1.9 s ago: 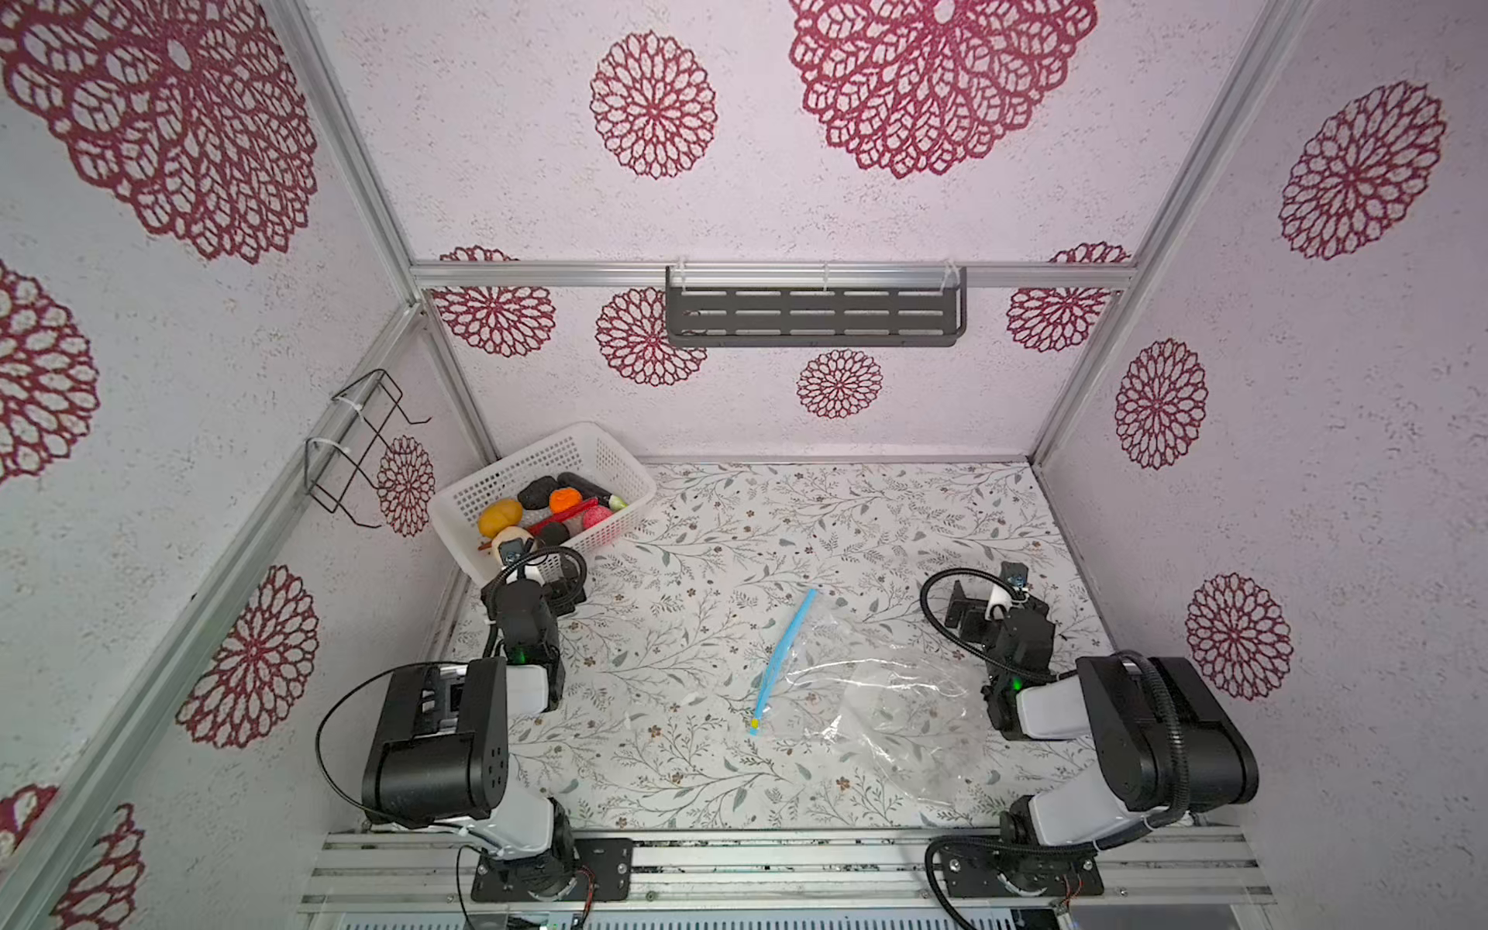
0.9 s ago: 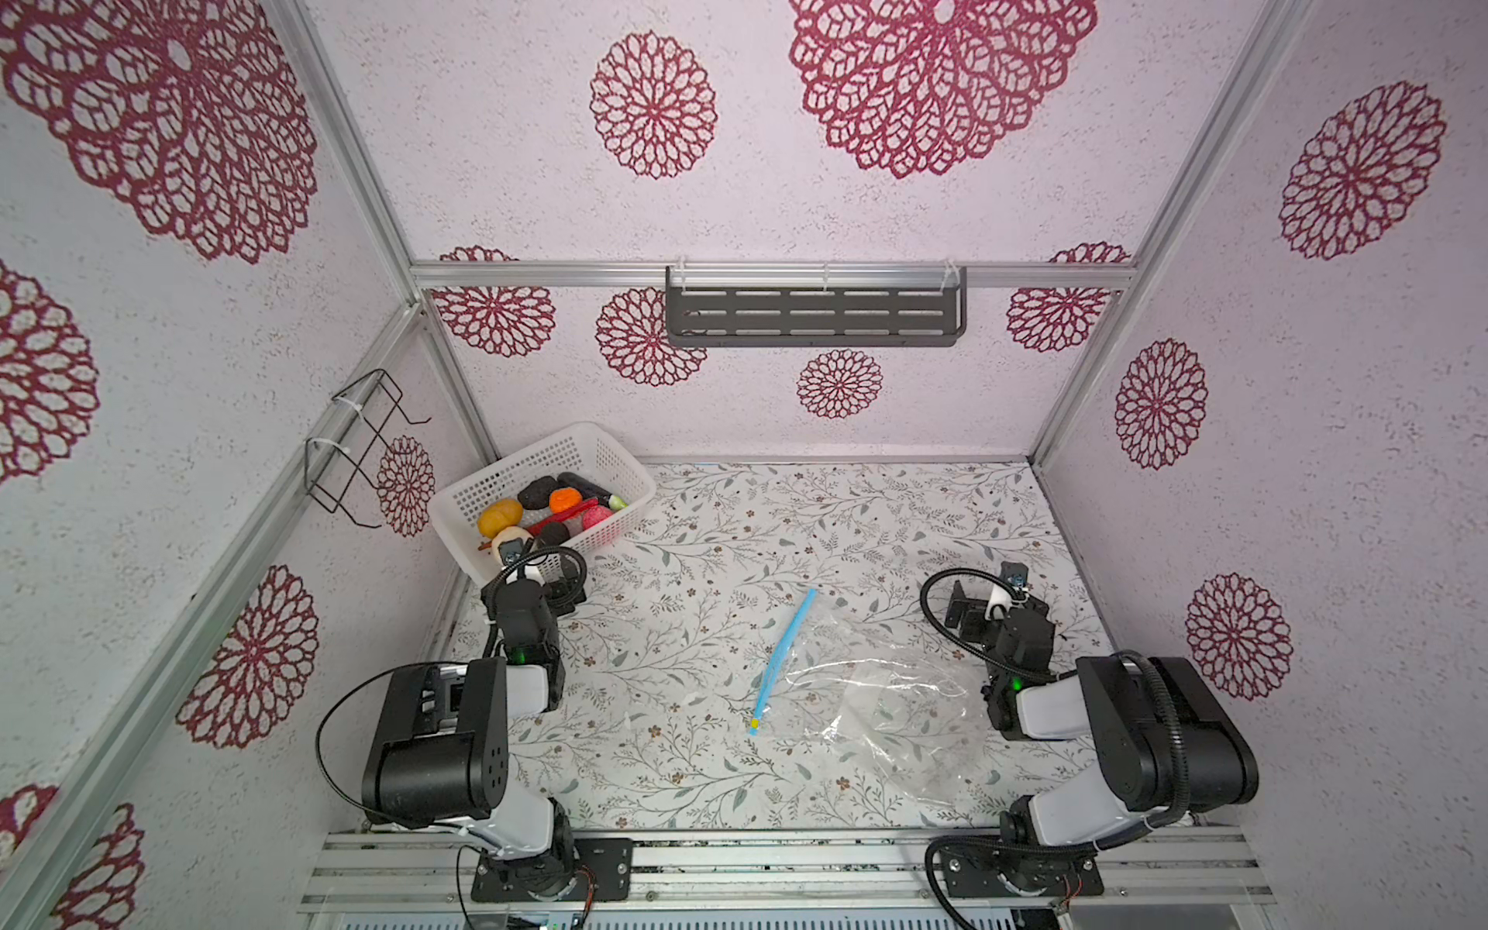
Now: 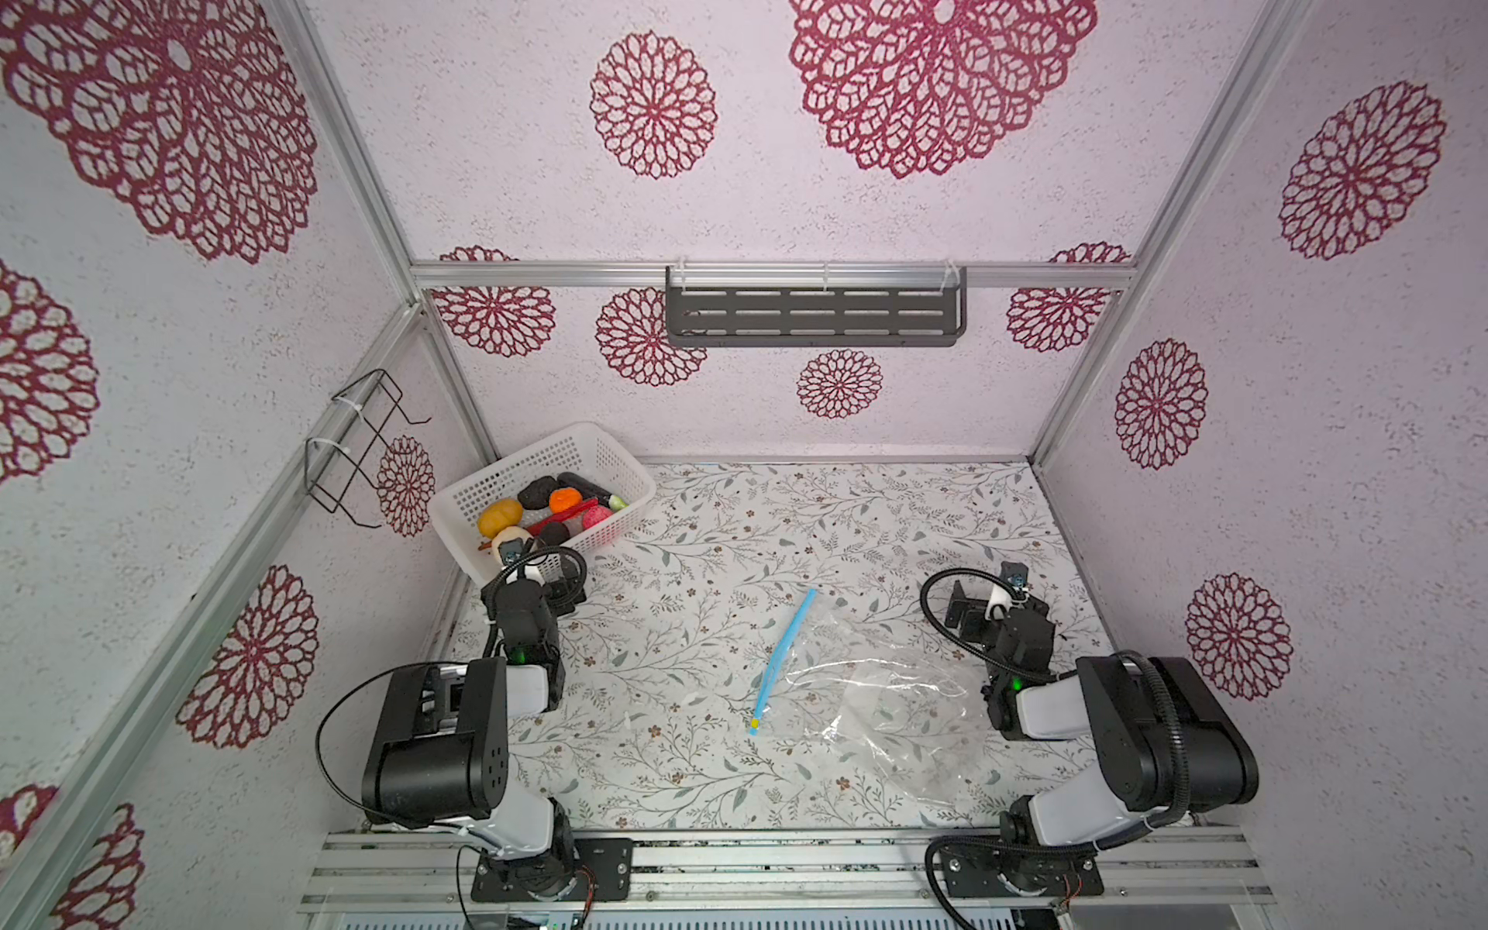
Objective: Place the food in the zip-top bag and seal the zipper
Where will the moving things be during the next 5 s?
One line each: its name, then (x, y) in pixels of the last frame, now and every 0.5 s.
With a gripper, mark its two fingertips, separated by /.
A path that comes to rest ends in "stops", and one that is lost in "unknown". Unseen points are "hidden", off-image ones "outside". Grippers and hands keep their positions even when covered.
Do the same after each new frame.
clear zip-top bag with blue zipper: (874, 697) (874, 697) (874, 697) (874, 697) (874, 697) (874, 697) (874, 697) (874, 696) (871, 690) (862, 675) (859, 667)
robot's left gripper: (507, 575)/(564, 560) (507, 575)/(564, 560) (508, 581)/(566, 565) (534, 526)/(590, 503) (616, 541)/(673, 533) (740, 581)/(781, 591) (788, 614)/(819, 624) (796, 626)/(826, 635) stops
robot's right gripper: (958, 585)/(1016, 591) (964, 588)/(1023, 597) (965, 589)/(1026, 598) (902, 556)/(953, 567) (869, 606)/(919, 622) (904, 632)/(960, 650) (949, 659)/(1009, 687) (931, 680)/(987, 711) (917, 668)/(963, 693) (911, 629)/(955, 648) (899, 593)/(944, 607)

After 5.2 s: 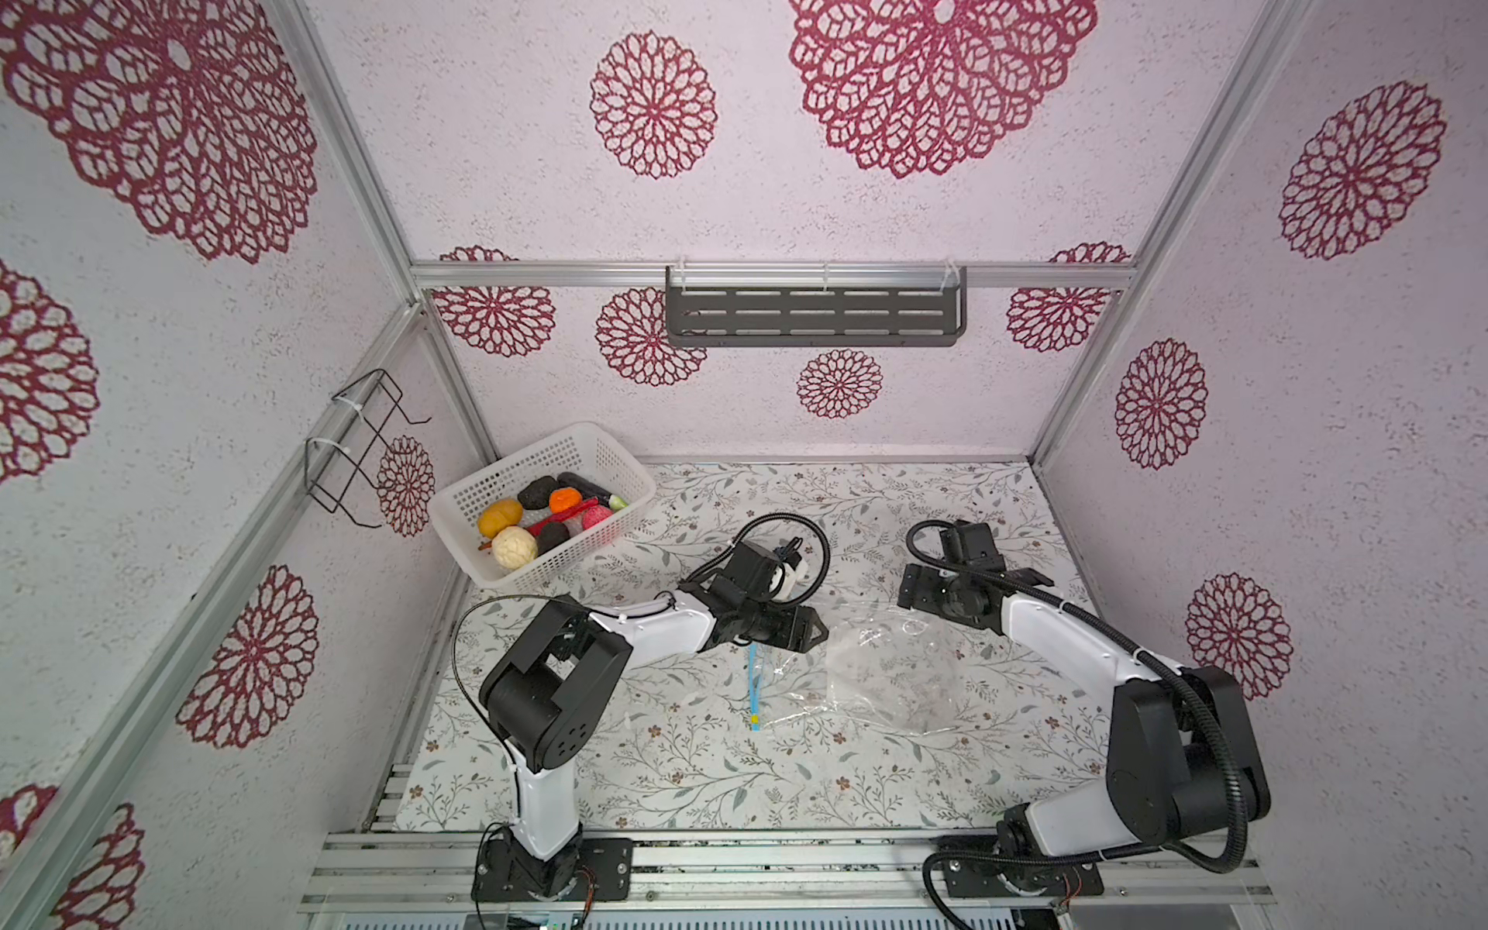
robot's left gripper: (796, 629)/(826, 636) (776, 608)/(806, 610) (757, 614)/(788, 613) (740, 622)/(772, 617) (736, 628)/(767, 621) (717, 646)/(746, 635) (699, 656)/(726, 642) (699, 659)/(726, 645) (700, 659)/(727, 645) (730, 646)/(751, 636) (757, 626)/(777, 618)
robot's right gripper: (903, 590)/(953, 604) (916, 644)/(972, 666) (846, 717)/(903, 722) (827, 728)/(881, 727) (844, 712)/(896, 709) (828, 690)/(877, 684) (773, 661)/(816, 653) (767, 651)/(792, 644) (777, 649)/(778, 648) (780, 635)/(781, 635) (788, 628)/(789, 628)

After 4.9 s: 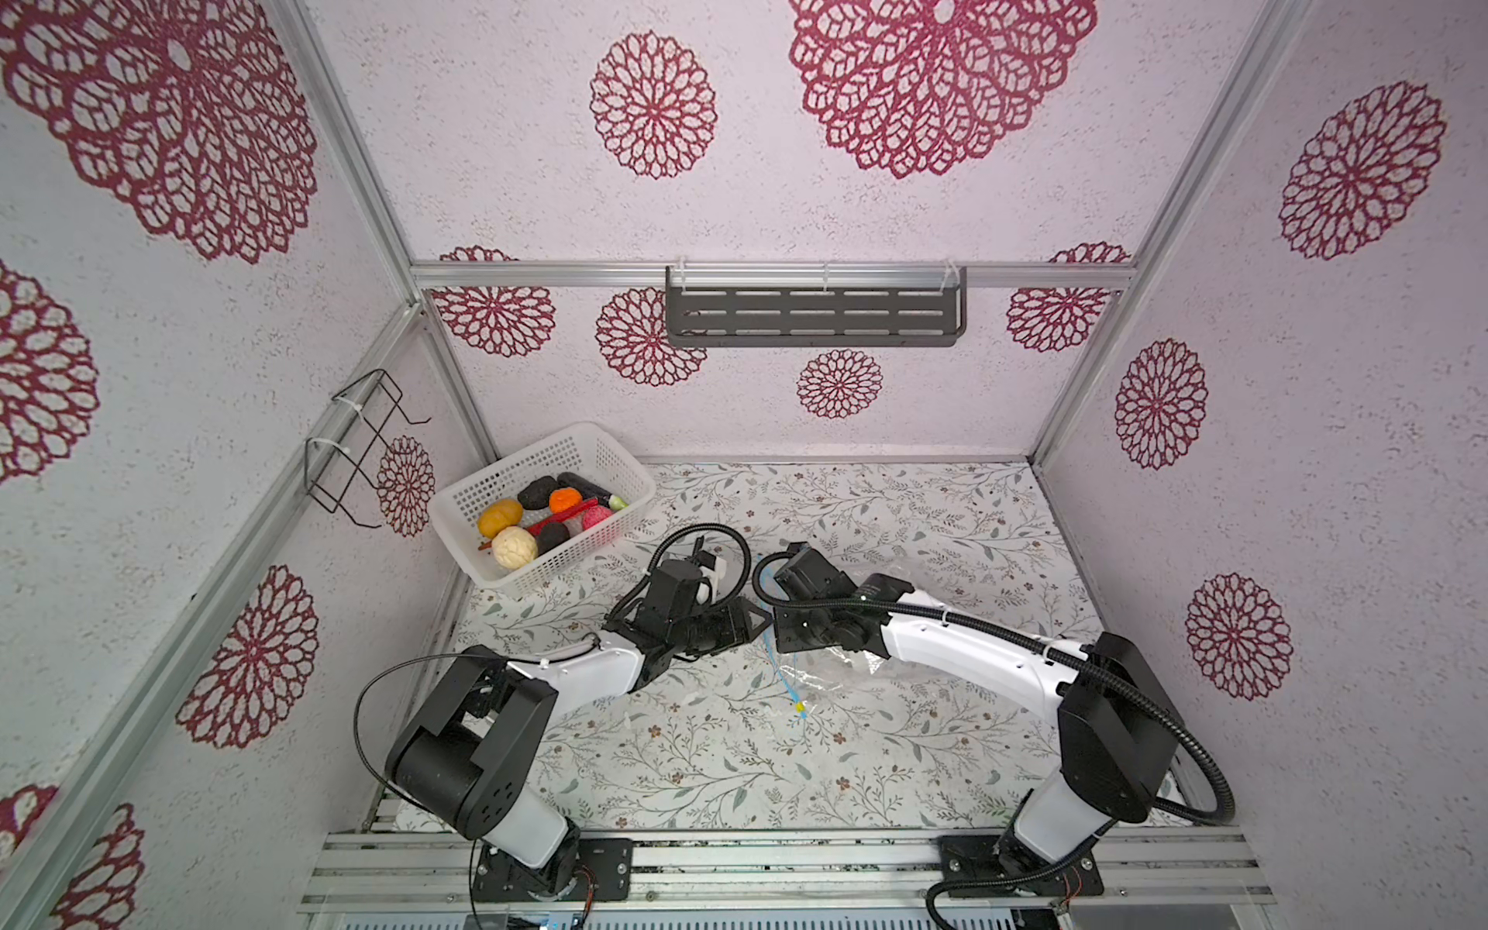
clear zip-top bag with blue zipper: (865, 639) (867, 632) (872, 628) (882, 622) (894, 618) (917, 617) stops
robot's left gripper: (752, 629)/(772, 621) (774, 614)/(778, 613) (784, 603)/(786, 603) (800, 592)/(801, 592) (810, 592)/(811, 592) (842, 588)/(843, 588) (834, 617)/(835, 616) (824, 616)/(827, 614) (793, 584)/(809, 577) (686, 488)/(718, 475) (638, 497)/(672, 482)
robot's right gripper: (788, 629)/(789, 629) (792, 622)/(793, 622) (807, 617)/(819, 616) (818, 602)/(822, 601) (837, 591)/(838, 591) (891, 589)/(892, 589) (888, 603)/(889, 603) (864, 609)/(865, 609) stops

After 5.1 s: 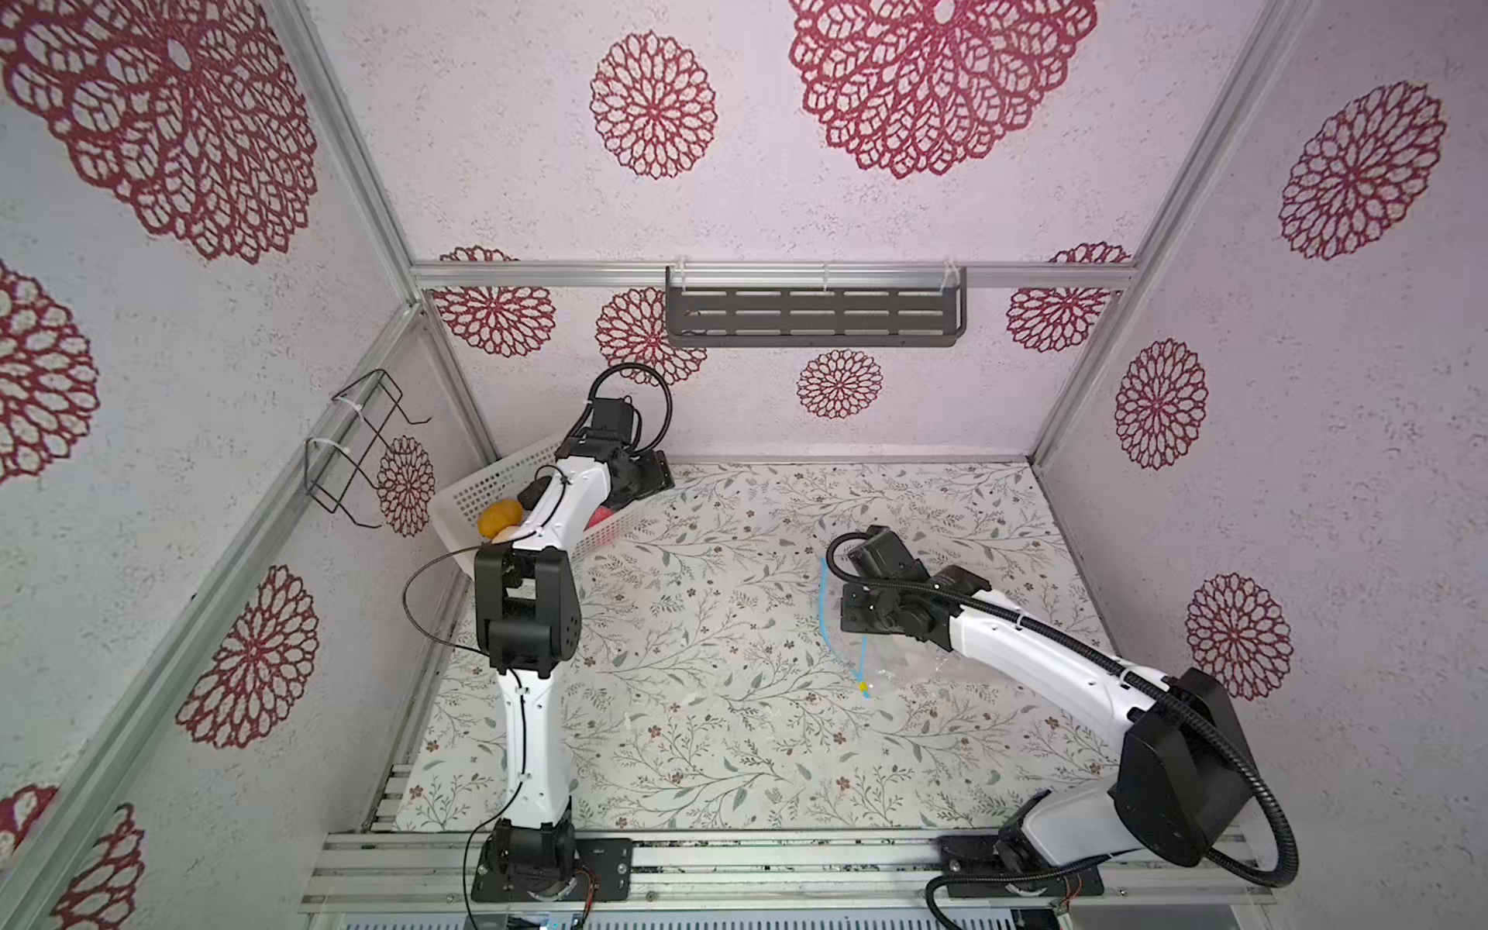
white plastic basket: (544, 505) (556, 507) (588, 517) (628, 531) (642, 538) stops
pink-red toy fruit: (593, 516) (602, 521) (629, 536) (663, 556) (676, 565) stops
yellow toy potato: (500, 516) (509, 516) (542, 518) (581, 525) (596, 531) stops
robot's left gripper: (638, 494)/(672, 479) (647, 497)/(677, 485) (686, 527)/(711, 518) (727, 548)/(749, 542) (740, 563)/(761, 558) (720, 532)/(757, 525) (679, 545)/(718, 540) (662, 564)/(706, 558) (660, 579)/(704, 573) stops

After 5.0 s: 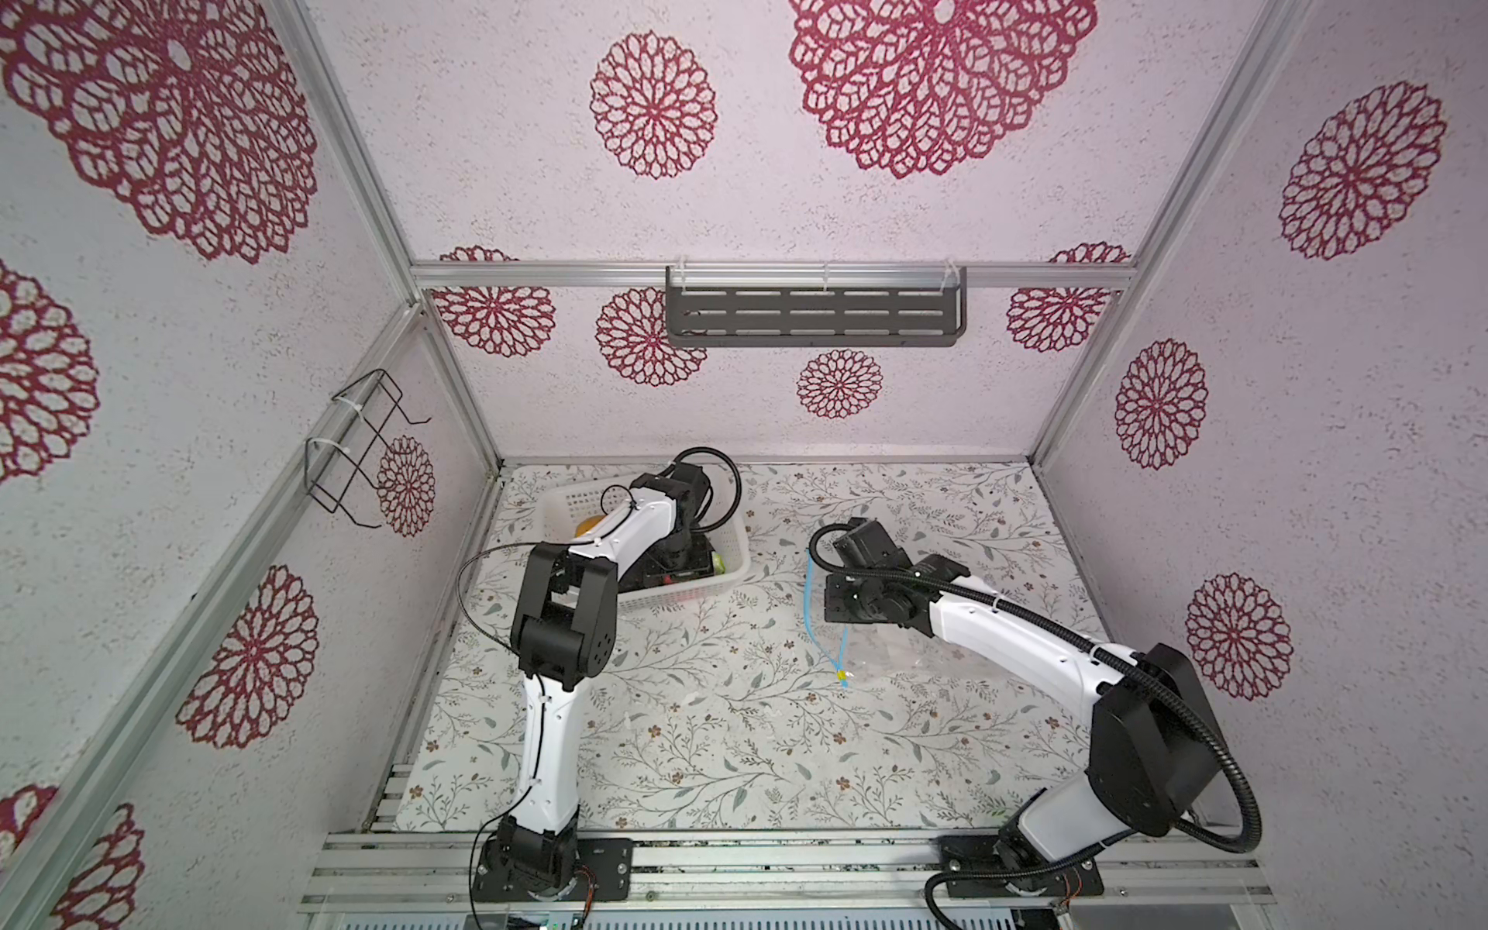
pink-red toy fruit: (679, 567) (678, 568) (677, 569) (679, 561) (691, 547) (740, 552) (775, 559) (789, 564) stops
robot's left gripper: (663, 587)/(700, 581) (664, 584)/(697, 579) (662, 578)/(695, 572) (663, 565)/(696, 557) (670, 542)/(703, 531) (735, 558)/(766, 548) (765, 562)/(792, 552) (780, 571)/(807, 561) stops
robot's right gripper: (837, 602)/(838, 602) (837, 602)/(838, 602) (836, 598)/(837, 598) (830, 591)/(831, 591) (826, 590)/(827, 590) (821, 589)/(822, 589) (821, 583)/(822, 583) stops

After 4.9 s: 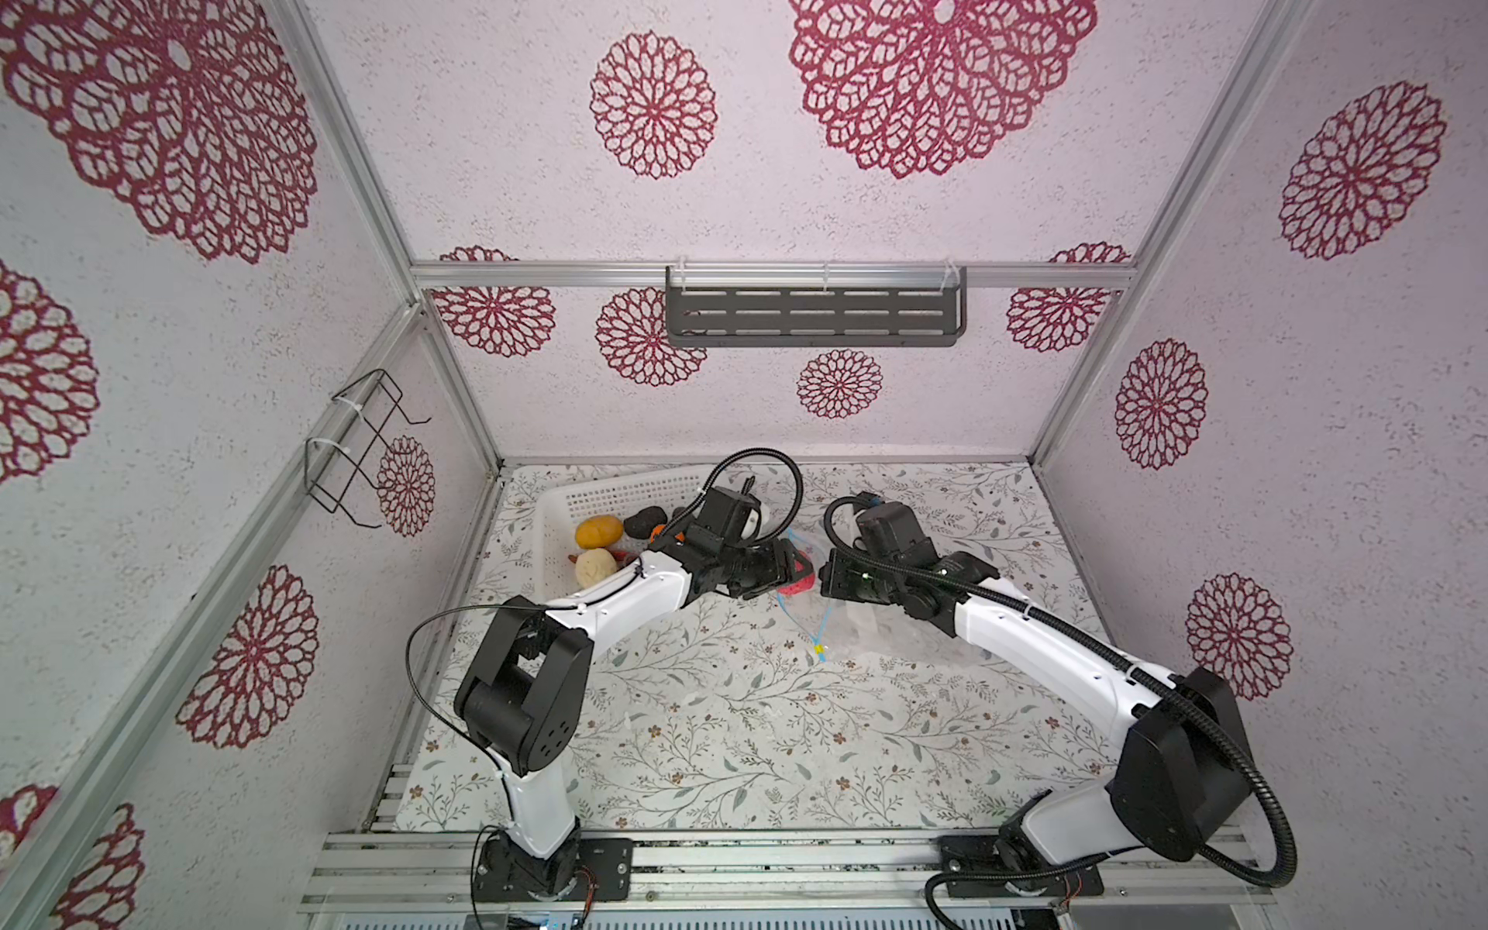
pink-red toy fruit: (795, 574) (832, 588) (874, 604) (904, 616) stops
robot's left gripper: (785, 581)/(811, 571) (784, 581)/(815, 570) (784, 581)/(817, 569) (785, 579)/(817, 567) (781, 564)/(814, 553) (769, 558)/(806, 547) (724, 537)/(765, 523) (670, 526)/(712, 509) (649, 536)/(686, 520) stops

